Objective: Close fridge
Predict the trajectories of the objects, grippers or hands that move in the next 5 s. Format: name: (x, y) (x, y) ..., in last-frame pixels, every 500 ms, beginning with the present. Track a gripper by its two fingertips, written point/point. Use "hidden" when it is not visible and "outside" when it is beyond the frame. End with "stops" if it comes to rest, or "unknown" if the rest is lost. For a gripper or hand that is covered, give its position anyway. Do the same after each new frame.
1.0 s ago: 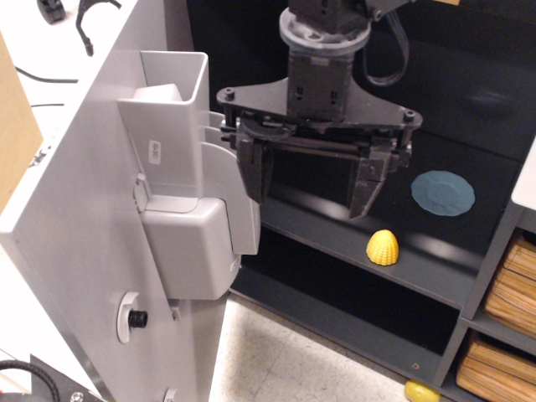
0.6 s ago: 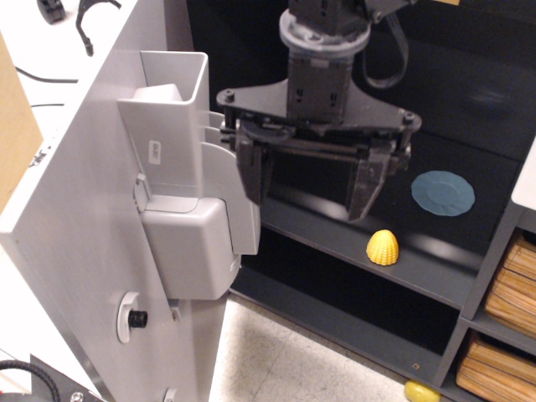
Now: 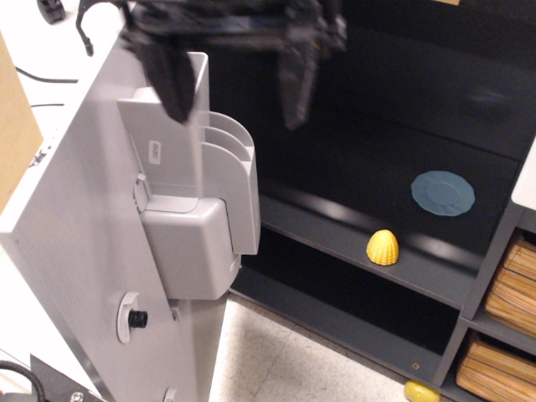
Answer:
gray toy fridge door: (137, 222) (137, 222) (145, 223) (165, 224) (201, 222) (240, 220) (279, 217) (299, 213) (322, 199) (337, 176) (339, 167)
black robot gripper: (182, 123)/(292, 129) (83, 104)/(191, 106) (61, 125)/(165, 134) (81, 149)/(190, 169) (107, 178)/(214, 200) (133, 207)/(237, 230) (159, 237)/(260, 259) (165, 235)/(254, 252) (227, 200)/(308, 207) (319, 191)/(396, 194) (350, 185)/(424, 186)

